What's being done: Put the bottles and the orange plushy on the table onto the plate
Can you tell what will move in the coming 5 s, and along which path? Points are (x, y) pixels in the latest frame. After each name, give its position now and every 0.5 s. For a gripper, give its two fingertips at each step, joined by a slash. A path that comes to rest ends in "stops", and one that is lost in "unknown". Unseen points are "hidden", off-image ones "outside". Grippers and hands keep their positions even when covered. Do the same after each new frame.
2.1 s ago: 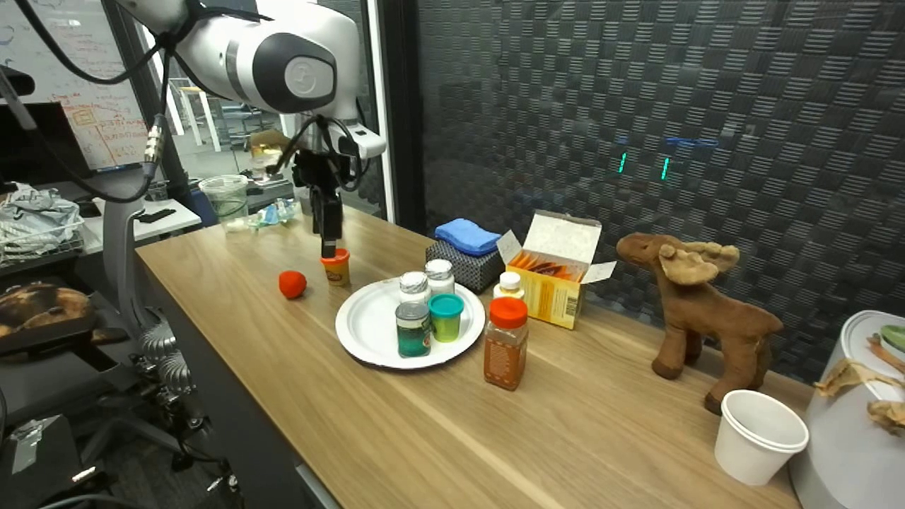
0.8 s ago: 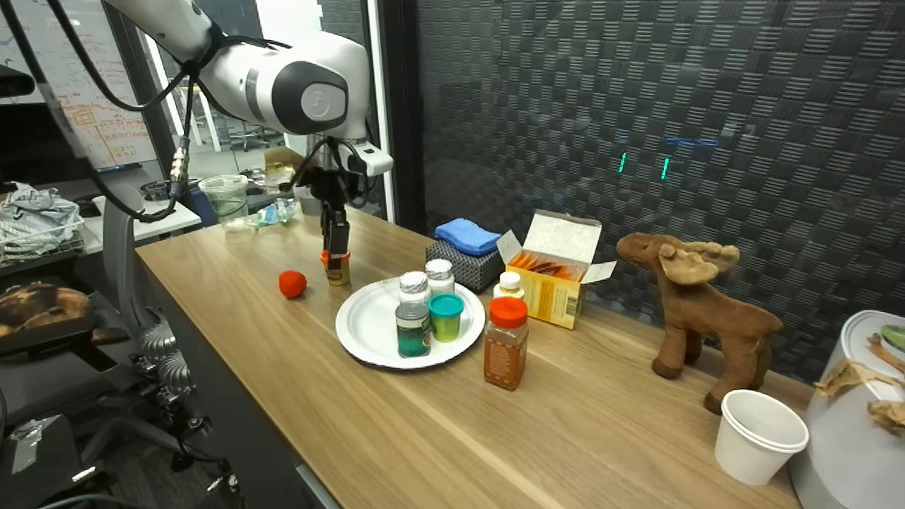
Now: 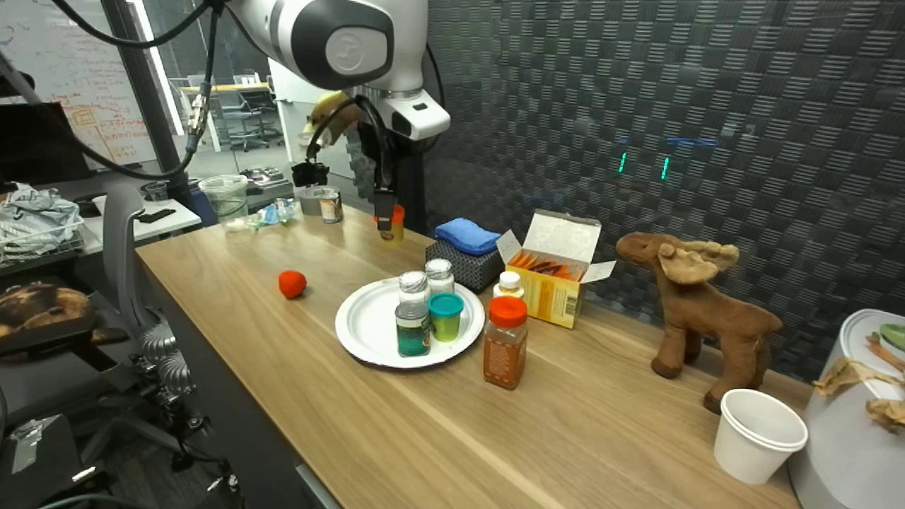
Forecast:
small yellow tub with orange lid: (390, 222) (401, 252) (408, 271) (410, 280) stops
gripper: (384, 230)/(385, 213) (397, 256)/(401, 238) (400, 282)/(405, 265) (403, 287)/(408, 271) (393, 269)/(401, 242) (327, 264)/(333, 240) (283, 282)/(286, 257) (280, 289)/(280, 263) (284, 293)/(280, 268) (290, 290)/(286, 274) (295, 289)/(293, 275)

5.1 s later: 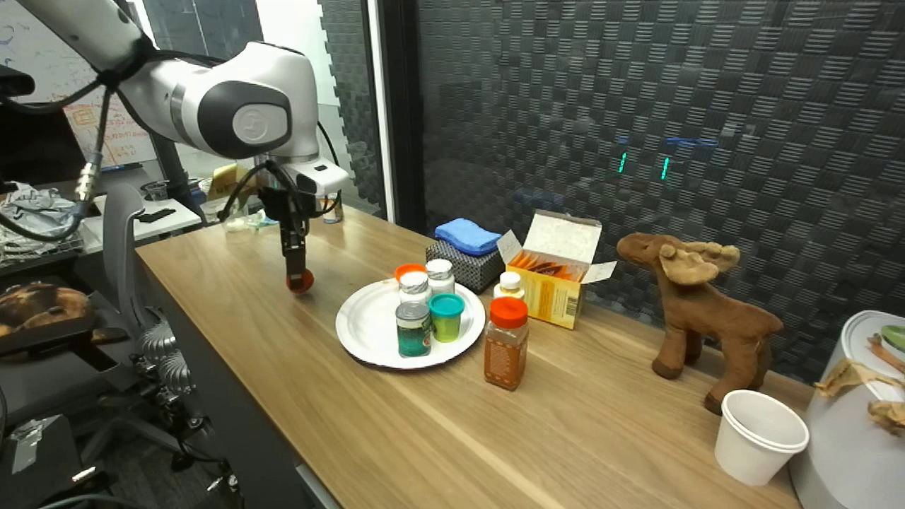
round red-orange plushy: (300, 280) (330, 247) (375, 257) (384, 275) (380, 284) (379, 288) stops
gripper: (297, 287)/(294, 273) (325, 254)/(325, 237) (371, 268)/(373, 249) (377, 286)/(381, 267) (374, 293)/(377, 276) (371, 300)/(376, 278) (376, 287)/(382, 255) (408, 229)/(422, 191) (459, 264)/(484, 218) (469, 294)/(498, 254) (489, 315)/(520, 277)

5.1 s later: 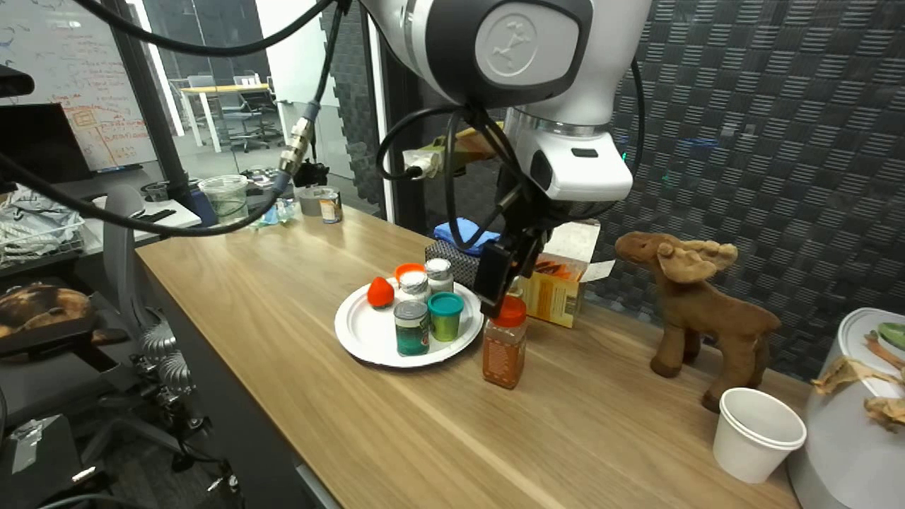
spice bottle with red cap: (505, 344) (505, 342) (515, 345) (471, 334) (385, 318) (348, 301) (349, 283) (363, 283) (372, 290) stops
gripper: (491, 317)/(522, 279) (498, 322)/(520, 295) (508, 324)/(525, 303) (472, 312)/(492, 288) (359, 305)/(383, 279) (304, 269)/(324, 246) (325, 258)/(338, 238) (354, 268)/(363, 248) (367, 279)/(375, 259) (364, 279)/(372, 258) (395, 270)/(410, 231)

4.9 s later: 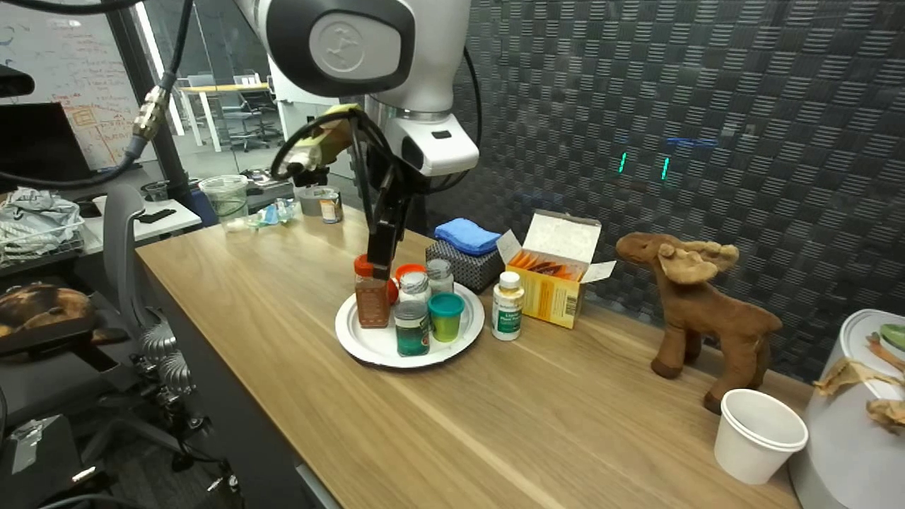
white pill bottle with green and yellow label: (506, 307) (506, 307) (506, 307) (506, 307) (508, 307) (512, 308) (518, 311) (482, 322) (392, 353) (348, 327) (342, 293)
gripper: (381, 279)/(393, 244) (436, 243)/(452, 207) (463, 245)/(481, 216) (483, 275)/(502, 244) (495, 292)/(517, 260) (502, 294)/(512, 279) (520, 299)/(527, 287) (482, 300)/(493, 286) (373, 339)/(389, 324) (328, 309)/(343, 294) (323, 276)/(336, 262)

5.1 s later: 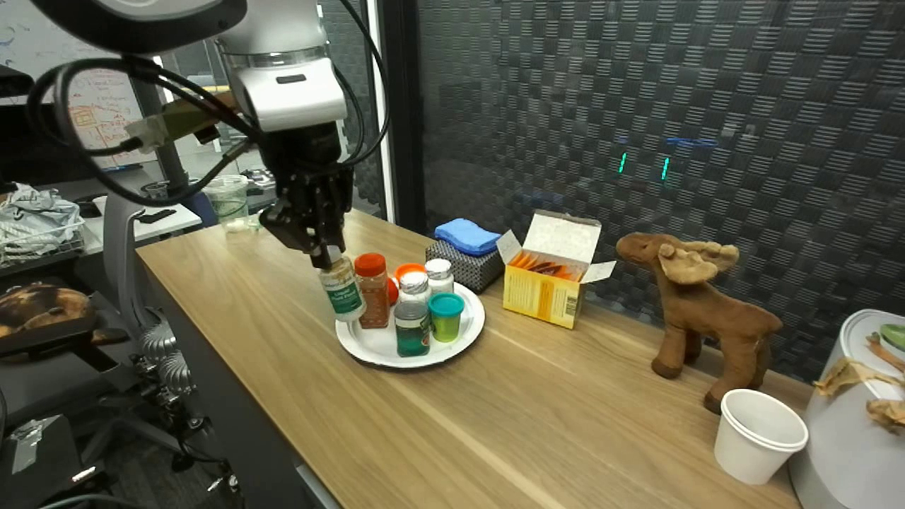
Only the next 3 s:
white pill bottle with green and yellow label: (341, 284) (354, 288) (361, 305) (372, 307) (380, 309) stops
gripper: (325, 266)/(337, 252) (340, 272)/(351, 260) (351, 288)/(360, 275) (359, 292)/(368, 279) (373, 297)/(381, 284) (348, 304)/(371, 268) (225, 290)/(271, 258)

